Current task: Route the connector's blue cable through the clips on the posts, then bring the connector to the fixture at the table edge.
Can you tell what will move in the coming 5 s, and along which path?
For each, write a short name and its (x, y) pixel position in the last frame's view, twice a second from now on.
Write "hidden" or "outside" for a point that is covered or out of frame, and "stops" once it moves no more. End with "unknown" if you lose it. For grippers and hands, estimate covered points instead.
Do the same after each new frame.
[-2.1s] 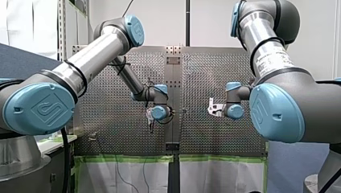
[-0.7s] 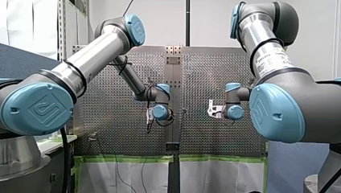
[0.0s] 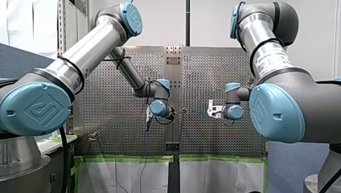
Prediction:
blue cable: (147, 142) (145, 140) (146, 140) (147, 140) (148, 139) (148, 139) (148, 139) (148, 139) (148, 137) stops
robot's left gripper: (172, 115) (173, 110) (178, 112) (181, 111) (184, 111) (183, 111) (182, 111) (180, 107) (172, 100) (170, 93) (165, 87)

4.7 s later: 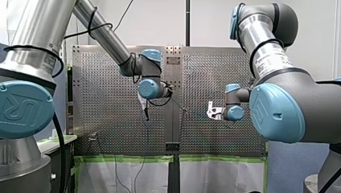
blue cable: (148, 135) (147, 134) (147, 134) (147, 133) (147, 132) (147, 130) (149, 126) (152, 121) (154, 119) stops
robot's left gripper: (169, 91) (163, 84) (157, 84) (152, 97) (144, 108) (140, 113) (140, 112) (138, 110) stops
robot's right gripper: (218, 115) (218, 115) (218, 115) (218, 115) (224, 105) (228, 90) (240, 77) (249, 74) (250, 75) (253, 79) (255, 80)

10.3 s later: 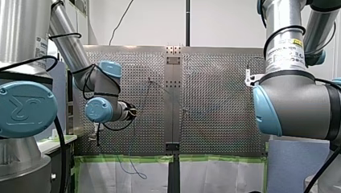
robot's left gripper: (133, 112) (133, 113) (133, 113) (133, 113) (133, 113) (133, 113) (133, 113) (133, 112) (132, 103) (128, 104) (127, 105)
robot's right gripper: (253, 81) (255, 81) (256, 81) (259, 81) (264, 81) (267, 84) (260, 75) (251, 78) (241, 95) (230, 106) (220, 108)

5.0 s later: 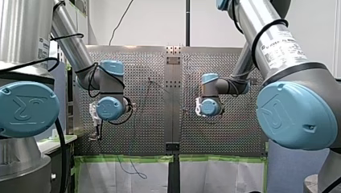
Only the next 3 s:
robot's right gripper: (220, 108) (208, 111) (203, 117) stops

